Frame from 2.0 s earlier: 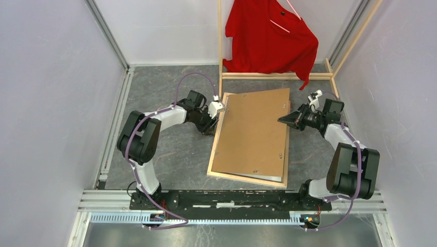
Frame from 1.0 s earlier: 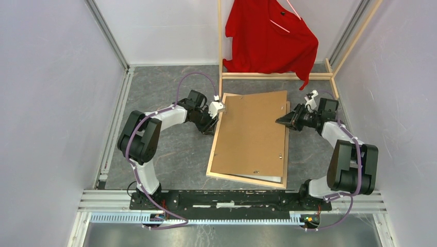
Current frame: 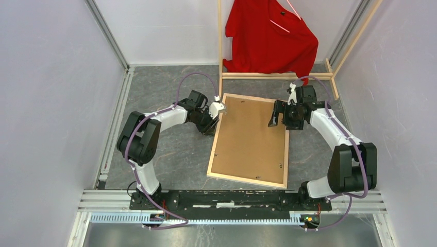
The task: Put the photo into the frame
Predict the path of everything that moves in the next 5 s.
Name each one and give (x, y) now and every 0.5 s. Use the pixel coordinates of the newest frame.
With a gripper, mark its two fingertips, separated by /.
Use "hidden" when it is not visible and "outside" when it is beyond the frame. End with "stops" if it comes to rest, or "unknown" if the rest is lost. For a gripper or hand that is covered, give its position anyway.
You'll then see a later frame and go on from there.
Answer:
robot's left gripper: (212, 130)/(214, 134) (211, 125)/(215, 132) (213, 127)/(217, 131) (214, 132)/(215, 133) (214, 132)/(215, 133) (214, 133)/(214, 134) (214, 134)/(214, 134) (212, 131)/(213, 132) (214, 115)/(218, 116) (217, 120)/(219, 120) (218, 121)/(219, 121)
robot's right gripper: (270, 125)/(286, 128) (271, 118)/(287, 120) (237, 151)/(237, 151) (222, 157)/(222, 157) (217, 157)/(217, 157) (215, 156)/(215, 156) (216, 155)/(216, 155) (220, 141)/(222, 140) (231, 108)/(237, 107) (228, 110)/(230, 110) (226, 112)/(228, 111)

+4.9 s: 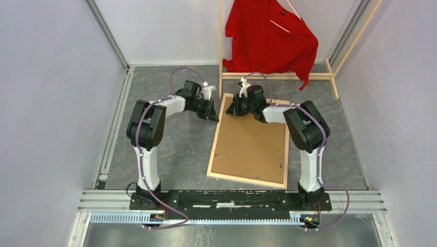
wooden picture frame: (252, 139) (252, 139) (252, 139) (252, 139) (252, 139) (252, 138) (253, 138) (241, 142) (230, 146) (224, 147) (224, 147)
brown backing board: (252, 139) (252, 139) (252, 139) (252, 139) (252, 139) (252, 138) (253, 138) (241, 142) (230, 146) (224, 147) (224, 147)
wooden clothes rack: (287, 53) (287, 53) (287, 53) (287, 53) (285, 54) (283, 54) (281, 55) (280, 55) stops
robot's left gripper: (218, 120)/(219, 121) (218, 121)/(219, 121) (218, 121)/(219, 121) (219, 121)/(219, 121) (217, 122)/(218, 122) (212, 135)/(212, 136) (214, 148)/(215, 149) (210, 162)/(211, 164) (209, 167)/(211, 174) (187, 112)/(193, 118) (165, 119)/(170, 121)
robot's right gripper: (227, 112)/(229, 112) (225, 112)/(227, 112) (225, 112)/(225, 112) (224, 111)/(224, 111) (227, 109)/(232, 110) (276, 106)/(292, 111) (269, 110)/(284, 114) (253, 112)/(269, 113) (221, 107)/(235, 104) (238, 103)/(254, 101) (262, 148)/(279, 149)

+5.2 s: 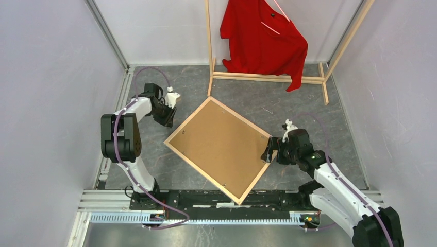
wooden picture frame: (224, 147) (224, 147) (228, 149) (232, 149) (235, 145) stops
brown backing board: (224, 147) (224, 147) (228, 149) (232, 149) (235, 145) stops
robot's left gripper: (168, 124)/(172, 126) (173, 133)/(174, 135) (177, 151)/(178, 153) (181, 147)/(182, 149) (184, 131)/(187, 134) (186, 134)/(190, 137) stops
robot's right gripper: (261, 157)/(277, 158) (261, 151)/(276, 154) (263, 141)/(280, 143) (259, 121)/(275, 123) (262, 116)/(279, 117) (245, 125)/(260, 122) (209, 148)/(216, 144) (198, 158)/(202, 155) (195, 158)/(198, 157) stops

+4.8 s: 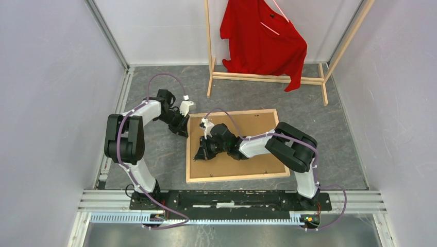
robot's left gripper: (187, 136)/(188, 137) (188, 136)/(188, 137) (188, 136)/(188, 137) (188, 136)/(188, 137) (188, 136)/(188, 137) (188, 137)/(188, 137) (187, 137)/(187, 137) (181, 147)/(182, 147) (185, 154)/(186, 155) (187, 159)/(188, 161) (191, 163)/(192, 169)
robot's right gripper: (195, 158)/(195, 158) (195, 158)/(195, 158) (194, 158)/(194, 158) (193, 158)/(193, 158) (193, 158)/(193, 158) (192, 157)/(192, 157) (192, 156)/(192, 156) (239, 119)/(254, 118) (270, 131)/(286, 134) (254, 111)/(269, 113) (246, 103)/(263, 102)

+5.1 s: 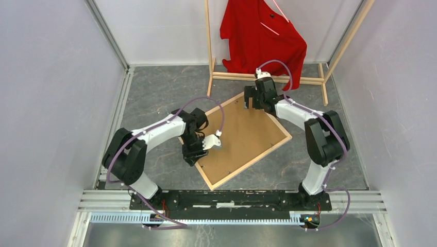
wooden picture frame: (231, 137) (231, 137) (231, 139) (232, 146) (237, 153) stops
brown backing board: (231, 137) (231, 137) (231, 139) (232, 146) (237, 153) stops
robot's left gripper: (192, 159)/(192, 165) (177, 102)/(180, 105) (184, 117)/(186, 119) (185, 141)/(186, 144) (196, 155)/(197, 158) (195, 145)/(197, 148) (198, 151)/(199, 152) stops
robot's right gripper: (248, 103)/(265, 102) (263, 134)/(281, 135) (262, 149)/(278, 153) (262, 140)/(277, 144) (260, 126)/(276, 129) (251, 137)/(261, 136) (217, 167)/(225, 162) (204, 168)/(207, 165) (204, 171)/(206, 170) (202, 170)/(205, 169) (201, 170)/(203, 168)

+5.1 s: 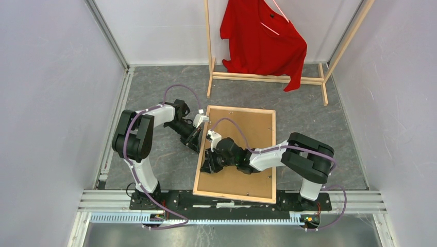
robot's left gripper: (199, 152)/(199, 152) (199, 152)/(199, 152) (199, 152)/(199, 152) (199, 152)/(199, 152) (199, 152)/(199, 152) (199, 149)/(199, 149) (204, 133)/(205, 134) stops
robot's right gripper: (201, 170)/(203, 169) (202, 167)/(204, 166) (203, 167)/(204, 166) (201, 170)/(203, 169) (200, 170)/(201, 169) (206, 149)/(211, 147) (215, 131)/(222, 130) (210, 125)/(216, 124) (208, 124)/(213, 123) stops

